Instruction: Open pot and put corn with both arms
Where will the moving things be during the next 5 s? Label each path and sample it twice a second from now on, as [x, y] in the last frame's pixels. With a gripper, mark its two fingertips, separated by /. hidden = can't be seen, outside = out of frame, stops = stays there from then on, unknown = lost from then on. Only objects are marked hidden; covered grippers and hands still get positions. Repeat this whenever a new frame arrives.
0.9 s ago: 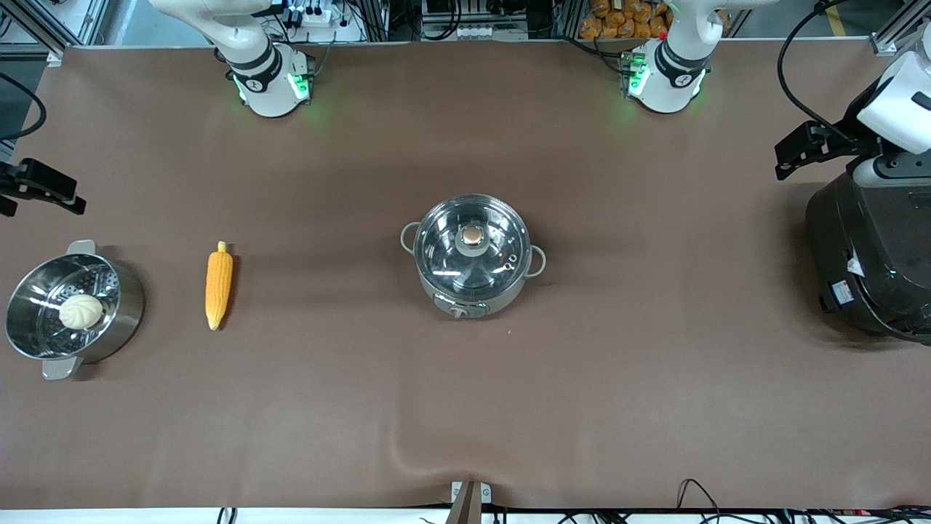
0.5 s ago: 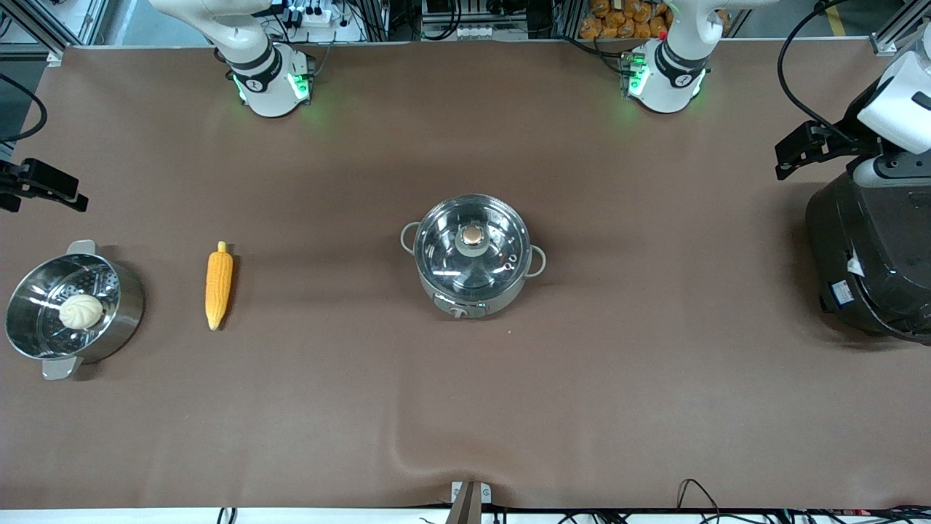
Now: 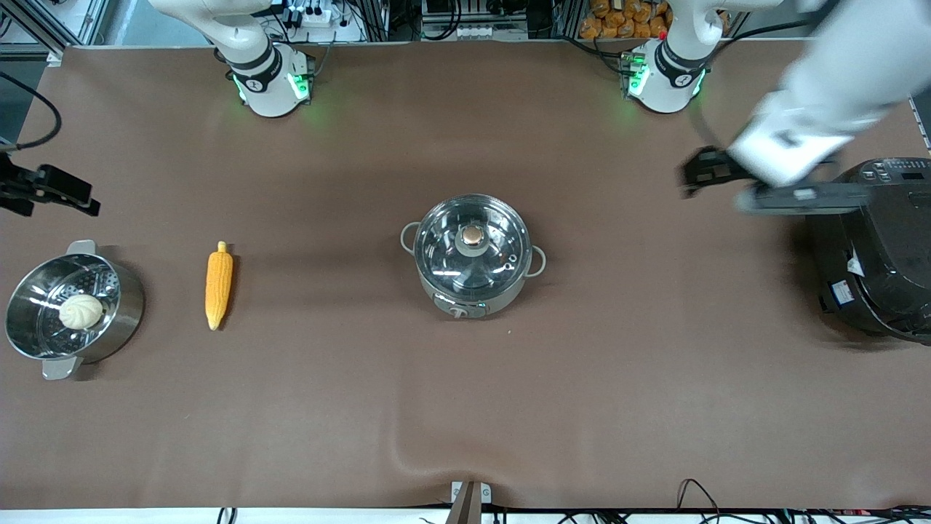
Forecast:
yellow corn cob: [218, 285] [218, 285] [218, 285] [218, 285] [219, 285] [220, 291] [244, 281] [276, 266] [366, 239] [442, 244] [467, 257]
glass pot lid with knob: [473, 245] [473, 245] [473, 245] [473, 245] [473, 245] [473, 245] [536, 248] [616, 252] [700, 262] [715, 277] [697, 278]
robot's left gripper: [691, 193]/[751, 193] [510, 231]/[560, 224] [462, 252]/[507, 245] [453, 245]/[494, 239] [455, 246]/[491, 239] [460, 242]/[483, 238] [461, 243]/[484, 239] [562, 235]/[591, 231] [710, 262]/[740, 261] [714, 280]/[741, 280] [694, 274]/[716, 274]
robot's right gripper: [35, 211]/[96, 211] [104, 258]/[157, 256] [164, 285]/[208, 279] [184, 290]/[224, 282] [194, 288]/[226, 281] [207, 289]/[226, 285] [205, 296]/[225, 291] [234, 272]/[252, 270] [355, 233]/[374, 234] [462, 230]/[478, 233] [460, 250]/[477, 255]

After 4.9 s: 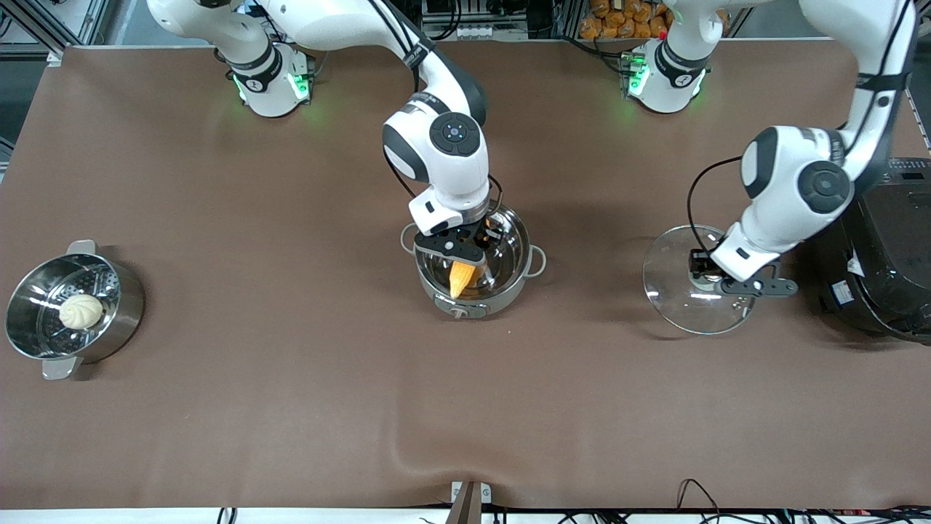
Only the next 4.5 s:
glass pot lid with knob: [700, 279] [682, 272] stops
robot's left gripper: [698, 275]/[721, 276] [681, 268]/[702, 268] [688, 280]/[727, 279] [740, 278]/[791, 275] [784, 249]/[843, 244] [801, 211]/[864, 205] [800, 208]/[863, 202] [806, 188]/[870, 182] [797, 183]/[861, 178] [798, 181]/[862, 177]
robot's right gripper: [461, 250]/[477, 254] [431, 247]/[470, 261] [349, 238]/[397, 253] [194, 259]/[246, 263] [134, 242]/[188, 241] [104, 235]/[158, 233] [82, 211]/[136, 207] [76, 212]/[132, 208] [75, 211]/[131, 206] [60, 195]/[118, 191]

